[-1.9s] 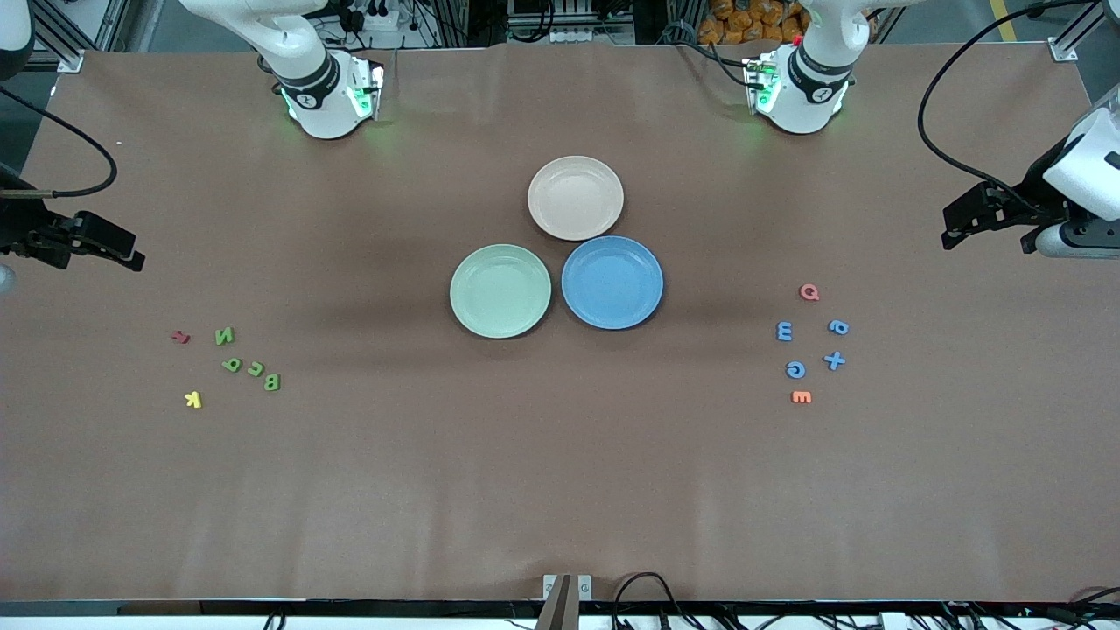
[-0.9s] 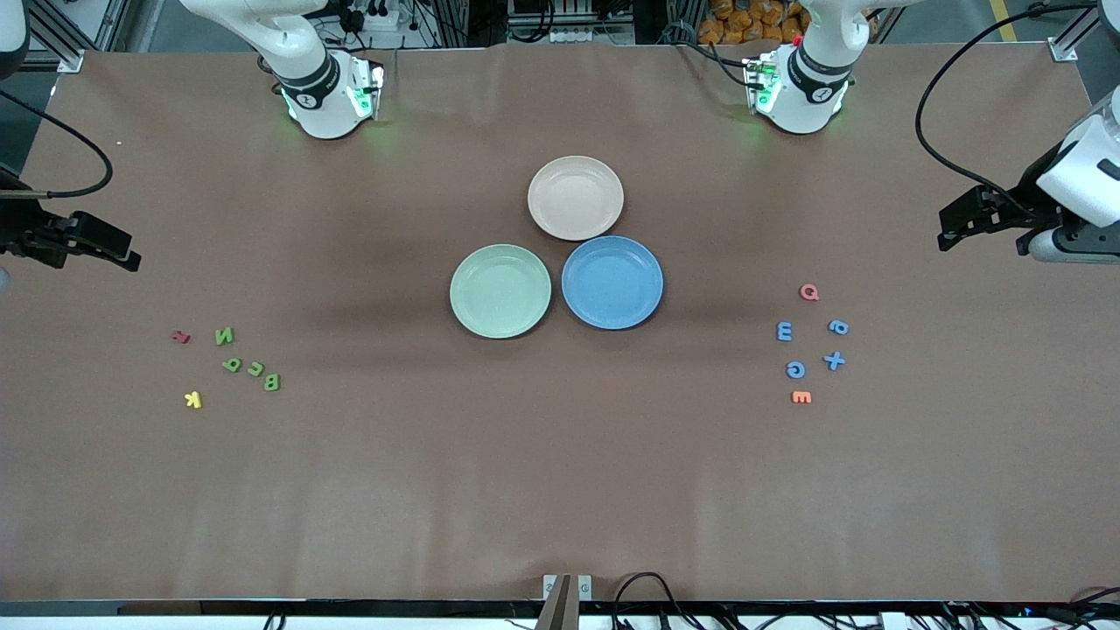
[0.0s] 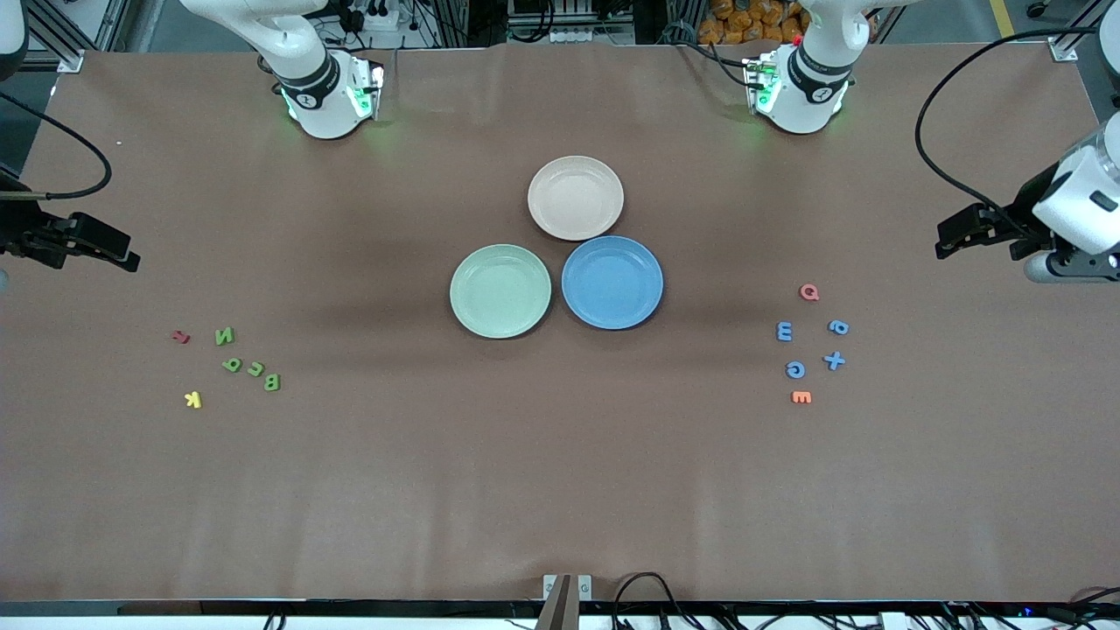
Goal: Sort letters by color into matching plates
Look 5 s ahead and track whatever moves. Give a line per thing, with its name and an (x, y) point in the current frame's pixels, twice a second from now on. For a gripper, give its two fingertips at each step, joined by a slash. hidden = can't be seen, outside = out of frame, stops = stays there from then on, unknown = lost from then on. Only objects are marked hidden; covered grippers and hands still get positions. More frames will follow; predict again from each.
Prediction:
robot's left gripper: (939, 255)/(1007, 255) (920, 283)/(982, 274) (897, 334)/(951, 324) (881, 342)/(932, 333) (869, 343)/(918, 335) (858, 352)/(905, 343) (835, 357)/(879, 346) (834, 359)/(878, 348) stops
robot's right gripper: (67, 262)/(134, 265) (69, 268)/(135, 271) (122, 312)/(181, 316) (185, 339)/(238, 342) (239, 362)/(287, 363) (249, 373)/(295, 374) (252, 377)/(297, 378) (257, 383)/(300, 384) stops

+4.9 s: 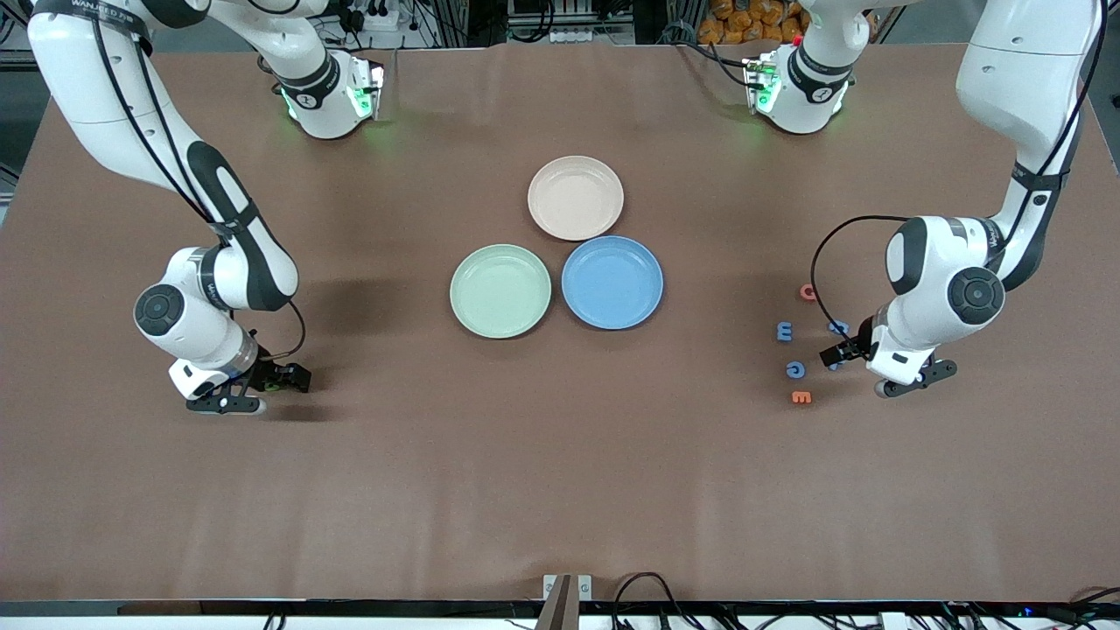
robot's left gripper: (828, 361)/(869, 345) (830, 360)/(868, 346) (830, 367)/(866, 351) (829, 368)/(864, 353) (827, 367)/(860, 351) (824, 366)/(855, 351) (827, 365)/(844, 356) (826, 364)/(840, 356) (826, 361)/(842, 354) (812, 349)/(829, 342) (770, 334)/(787, 327)
robot's right gripper: (263, 388)/(303, 389) (265, 390)/(300, 390) (263, 391)/(293, 392) (261, 391)/(292, 391) (260, 390)/(290, 390) (260, 390)/(282, 389) (261, 390)/(278, 390) (261, 390)/(275, 390) (262, 389)/(276, 389) (288, 384)/(302, 384) (344, 356)/(358, 357)

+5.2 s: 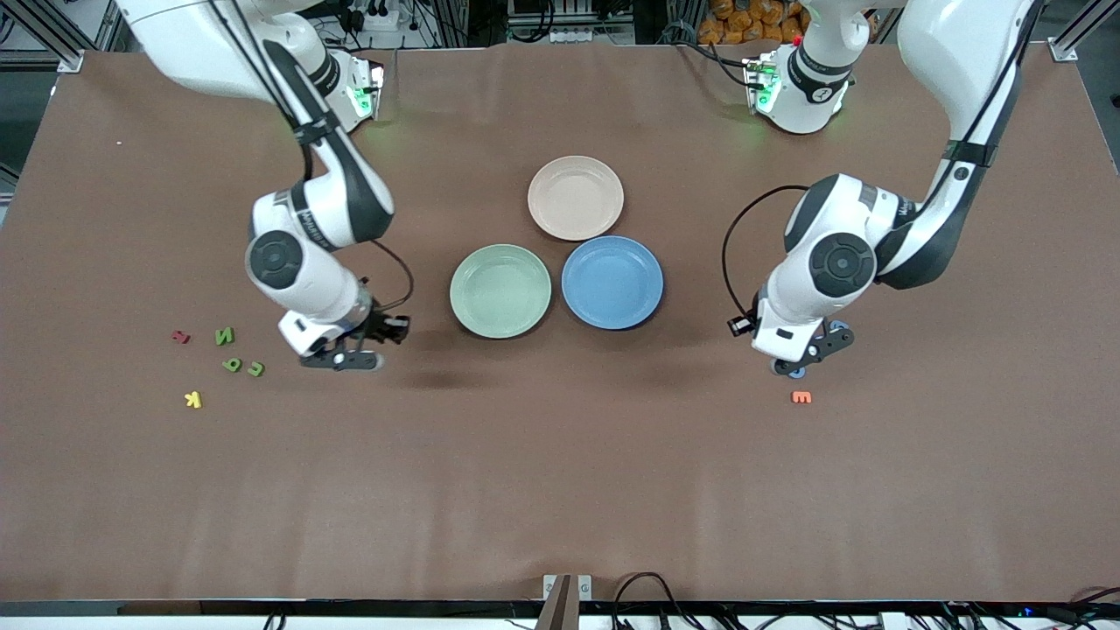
robot's left gripper: (744, 327)/(761, 319) (702, 314)/(717, 303) (661, 299)/(675, 288) (625, 296)/(638, 284) (617, 300)/(635, 283) (613, 309)/(647, 278) (648, 326)/(685, 297) (696, 339)/(738, 312) (757, 354)/(803, 332) (790, 360)/(837, 343) (820, 366)/(867, 352)
robot's right gripper: (386, 338)/(400, 338) (461, 297)/(475, 297) (486, 282)/(500, 282) (479, 284)/(504, 284) (423, 305)/(469, 311) (328, 338)/(372, 352) (251, 354)/(291, 370) (235, 362)/(273, 379) (239, 364)/(275, 380) (243, 368)/(279, 384) (252, 374)/(276, 385)

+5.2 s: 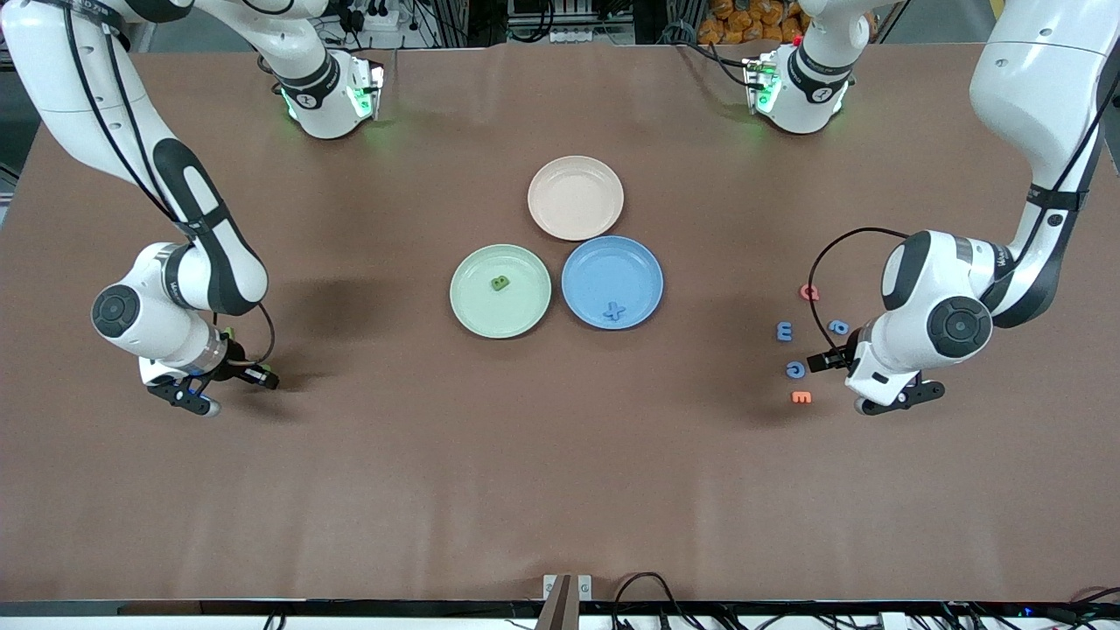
robot's left gripper: (818, 364)/(864, 351) (813, 364)/(859, 352) (812, 364)/(858, 352) (812, 364)/(857, 352) (813, 364)/(856, 352) (813, 364)/(854, 353) (813, 364)/(852, 353) (811, 359)/(849, 349) (808, 353)/(844, 344) (799, 348)/(833, 341) (800, 353)/(833, 350)
robot's right gripper: (256, 377)/(274, 384) (260, 379)/(272, 384) (260, 379)/(275, 385) (261, 379)/(275, 384) (265, 378)/(274, 381) (264, 376)/(278, 381) (268, 368)/(283, 373) stops

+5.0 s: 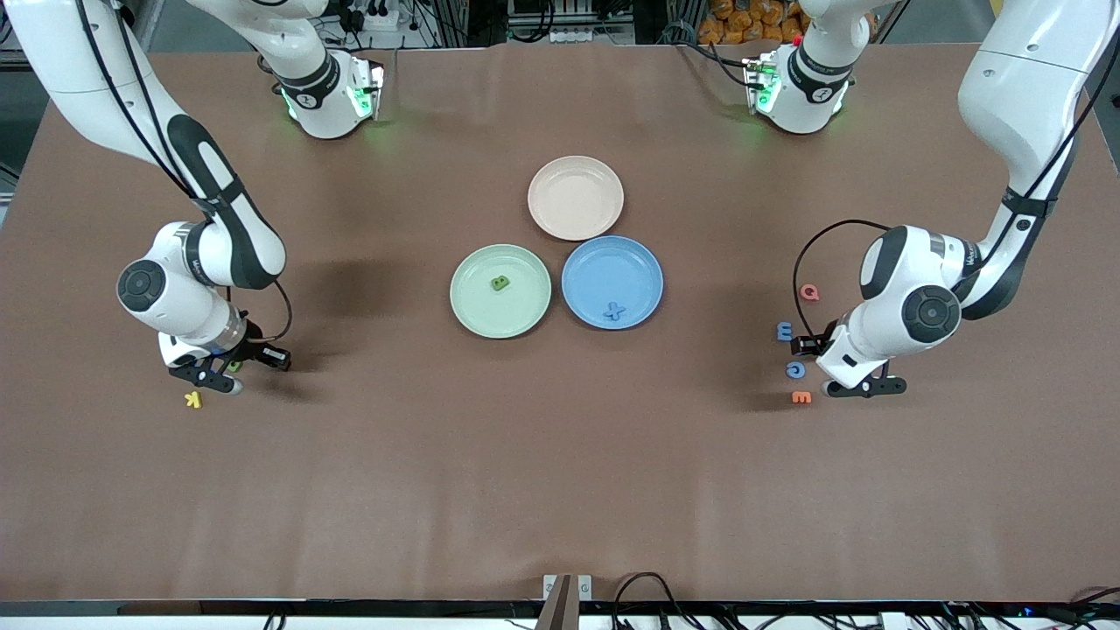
robot's left gripper: (799, 351)/(832, 349) (792, 356)/(826, 356) (790, 359)/(822, 360) (788, 365)/(818, 366) (788, 368)/(818, 370) (786, 369)/(816, 370) (784, 368)/(814, 369) (789, 369)/(812, 371) (796, 372)/(813, 373) (781, 374)/(797, 376) (753, 368)/(770, 369)
robot's right gripper: (274, 363)/(286, 366) (284, 362)/(295, 366) (348, 350)/(360, 354) (426, 308)/(438, 311) (477, 281)/(489, 285) (481, 279)/(504, 285) (460, 282)/(502, 294) (394, 319)/(435, 333) (302, 347)/(342, 362) (236, 352)/(276, 365) (213, 349)/(251, 363)

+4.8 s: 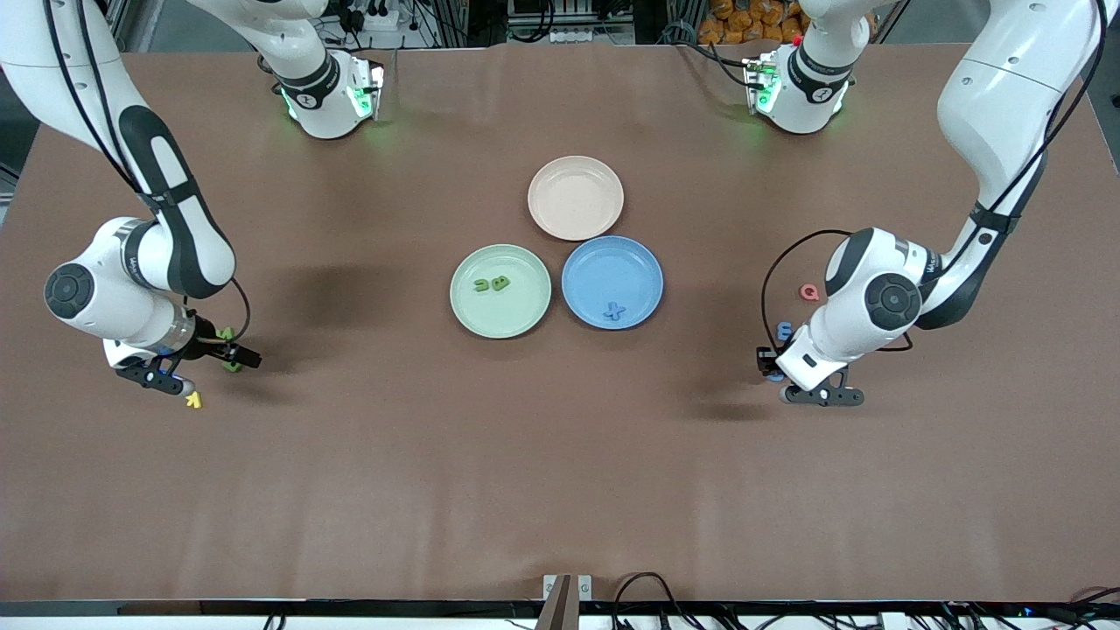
blue letter G: (773, 371) hidden hidden hidden hidden hidden hidden hidden (625, 290) stops
robot's left gripper: (766, 372)/(782, 373) (746, 367)/(763, 367) (728, 360)/(745, 360) (674, 328)/(691, 325) (620, 284)/(637, 280) (616, 280)/(636, 273) (610, 292)/(653, 275) (647, 307)/(693, 289) (708, 323)/(757, 307) (747, 331)/(795, 316) (768, 330)/(816, 323)

